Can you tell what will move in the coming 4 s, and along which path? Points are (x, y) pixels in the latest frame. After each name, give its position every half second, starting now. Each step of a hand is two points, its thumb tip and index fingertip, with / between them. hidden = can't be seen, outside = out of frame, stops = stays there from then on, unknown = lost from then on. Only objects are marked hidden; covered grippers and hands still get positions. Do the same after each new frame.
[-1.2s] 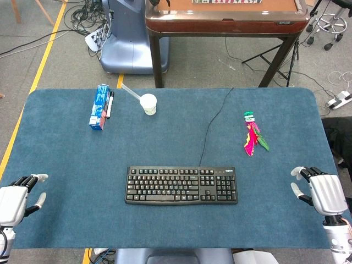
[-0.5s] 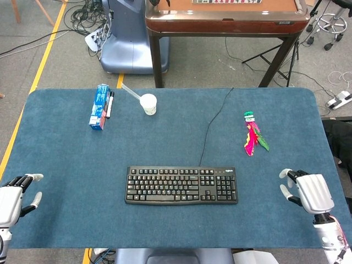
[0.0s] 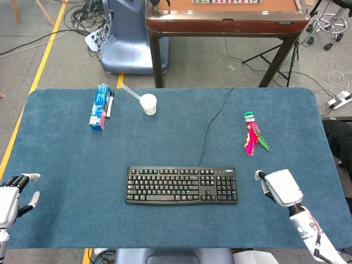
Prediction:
left robot hand: (37, 193)/(40, 176) (35, 193)/(37, 176) (33, 193)/(35, 177) stops
right robot hand: (263, 182)/(256, 178) (248, 184)/(240, 177) (245, 186)/(237, 179) (243, 184)/(235, 178) (239, 183)/(231, 176) (240, 183)/(232, 177) (240, 184)/(232, 178) (248, 182)/(241, 175) (268, 180)/(261, 171)

